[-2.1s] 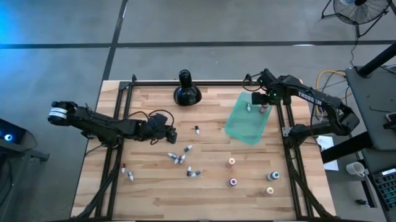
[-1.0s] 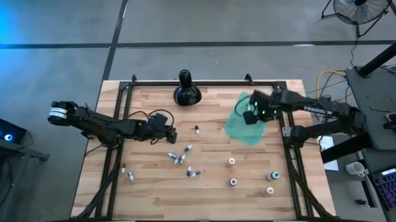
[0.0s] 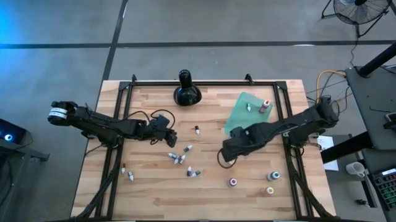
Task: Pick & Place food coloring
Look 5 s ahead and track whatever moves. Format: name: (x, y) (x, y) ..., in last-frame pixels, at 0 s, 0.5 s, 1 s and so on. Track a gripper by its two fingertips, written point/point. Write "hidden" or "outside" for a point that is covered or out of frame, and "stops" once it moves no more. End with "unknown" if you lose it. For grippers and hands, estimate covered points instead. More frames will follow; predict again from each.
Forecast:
orange food coloring bottle: (230, 163) (230, 163) (230, 163) (230, 163) (230, 163) hidden hidden hidden (263, 112) (263, 113) hidden
robot's right gripper: (232, 154)/(242, 150) (229, 158)/(239, 154) (227, 165)/(236, 160) (229, 163)/(237, 159) (230, 163)/(234, 160) (236, 158)/(240, 155) (251, 125)/(255, 124) (259, 117)/(262, 117) (262, 114)/(266, 114) (261, 111)/(267, 111) (264, 116)/(272, 115)

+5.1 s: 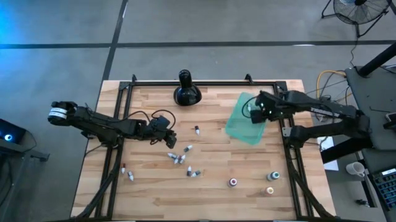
green food coloring bottle: (273, 176) (273, 176) (273, 176) (273, 176) hidden hidden hidden hidden hidden (242, 129) (242, 129)
robot's right gripper: (259, 120)/(266, 119) (260, 159)/(266, 155) (271, 168)/(279, 167) (273, 174)/(281, 173) (271, 177)/(279, 175) (273, 177)/(278, 176) (275, 176)/(278, 175) (271, 156)/(275, 156) (261, 126)/(265, 126) (259, 123)/(260, 123) (240, 122)/(243, 121)

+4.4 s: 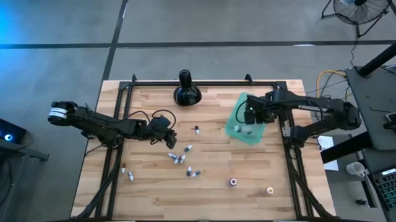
green food coloring bottle: (243, 129) (242, 129) (242, 130) (241, 130) (243, 122) (235, 139) (224, 158) (218, 166) stops
robot's left gripper: (175, 132)/(177, 133) (175, 131)/(177, 133) (174, 132)/(176, 134) (174, 132)/(176, 134) (174, 132)/(176, 133) (174, 131)/(176, 132) (174, 132)/(176, 133) (172, 136)/(174, 138) (168, 140)/(170, 142) (168, 136)/(170, 138) (168, 135)/(170, 137)
robot's right gripper: (260, 122)/(261, 122) (246, 121)/(248, 120) (239, 132)/(243, 126) (239, 134)/(241, 126) (235, 128)/(236, 125) (221, 137)/(223, 135) (220, 160)/(225, 155) (208, 159)/(215, 153) (213, 159)/(219, 153) (216, 160)/(222, 155) (215, 160)/(220, 156)

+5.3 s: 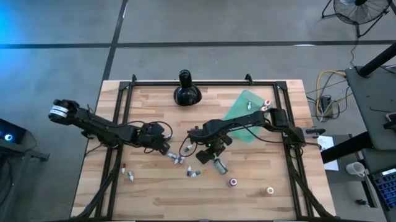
green food coloring bottle: (220, 165) (221, 162) (220, 157) (221, 159) (221, 158) (217, 153) (207, 144) (203, 142) (204, 148) hidden hidden
robot's right gripper: (213, 159)/(217, 157) (214, 158)/(217, 156) (206, 138)/(206, 138) (212, 155)/(216, 151) (213, 156)/(218, 152) (205, 142)/(208, 140) (203, 135)/(206, 133) (200, 137)/(204, 135) (198, 144)/(205, 138) (203, 139)/(212, 134) (202, 146)/(212, 141)

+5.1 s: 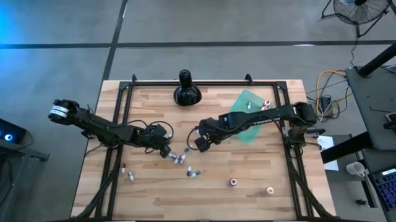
robot's right gripper: (202, 146)/(211, 141) (201, 145)/(211, 140) (201, 147)/(209, 141) (203, 147)/(208, 143) (201, 146)/(206, 142) (203, 145)/(206, 143) (216, 136)/(219, 134) (252, 123)/(257, 122) (258, 124)/(262, 124) (262, 122)/(267, 122) (256, 124)/(265, 123)

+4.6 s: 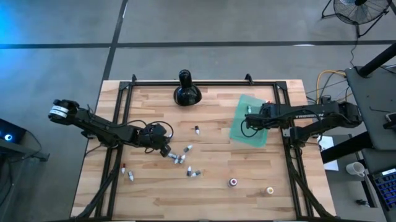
robot's right gripper: (261, 122)/(268, 122) (253, 132)/(261, 128) (268, 178)/(273, 170) (270, 198)/(274, 188) (268, 197)/(272, 186) (268, 194)/(271, 186) (270, 194)/(272, 190) (271, 166)/(275, 164) (267, 133)/(272, 133) (263, 134)/(267, 134) (263, 130)/(269, 129)

